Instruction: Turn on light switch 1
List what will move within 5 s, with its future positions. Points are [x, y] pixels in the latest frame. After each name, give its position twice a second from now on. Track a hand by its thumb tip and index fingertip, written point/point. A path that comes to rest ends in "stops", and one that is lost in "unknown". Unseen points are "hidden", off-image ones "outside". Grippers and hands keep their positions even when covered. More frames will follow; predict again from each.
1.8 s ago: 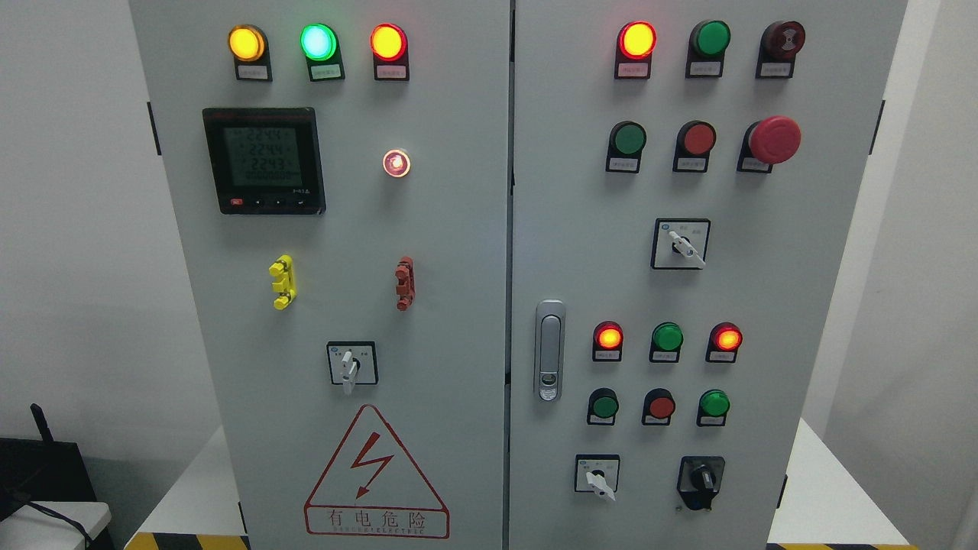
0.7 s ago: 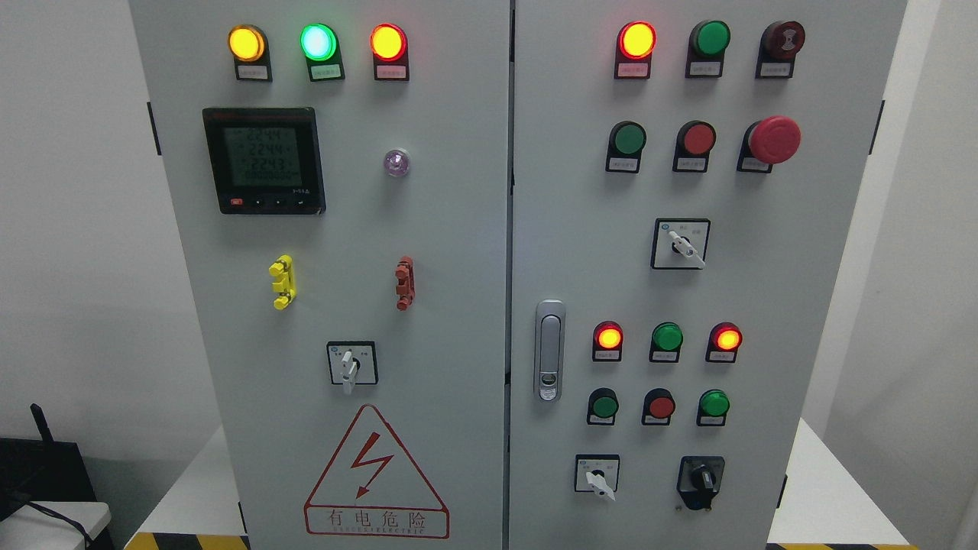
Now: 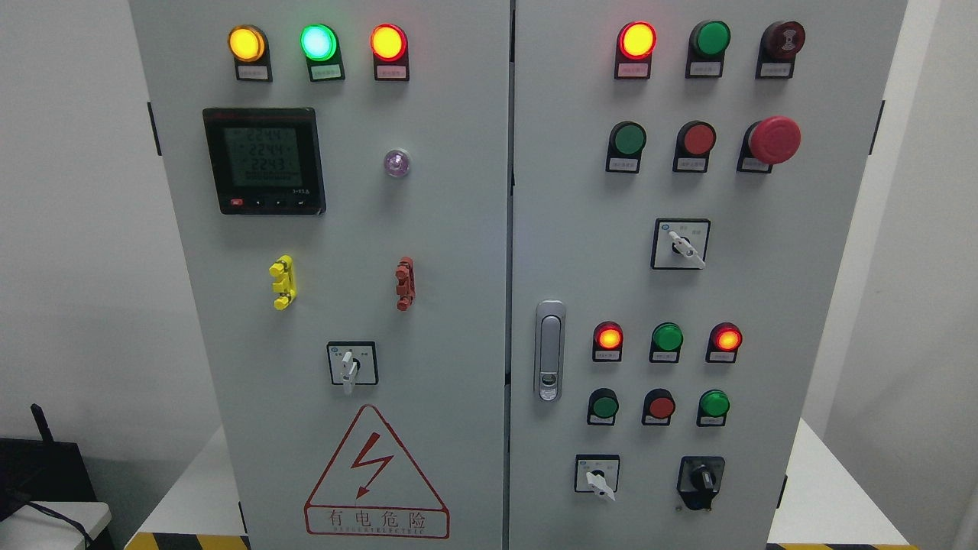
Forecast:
grey robot hand: outside outside outside outside outside [154, 471]/[185, 454] [230, 431]/[229, 425] [300, 402]/[283, 408] [328, 391]/[302, 403] [338, 380]/[314, 395] [349, 369]/[326, 387]

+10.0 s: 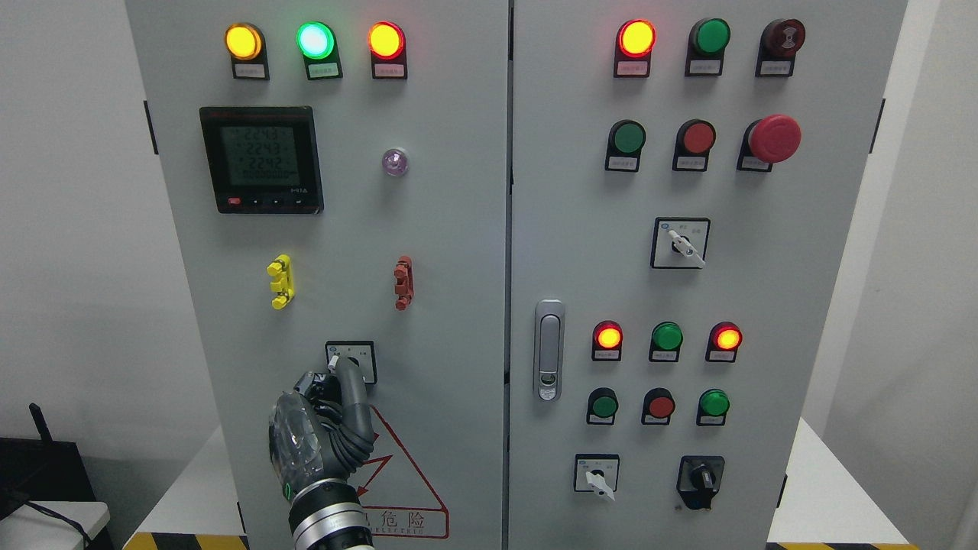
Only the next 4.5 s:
grey robot hand: [345, 361]/[335, 374] [342, 361]/[332, 373] [349, 356]/[332, 375] [356, 353]/[331, 378] [362, 355]/[328, 382] [352, 391]/[323, 409] [336, 438]/[316, 446] outside outside outside

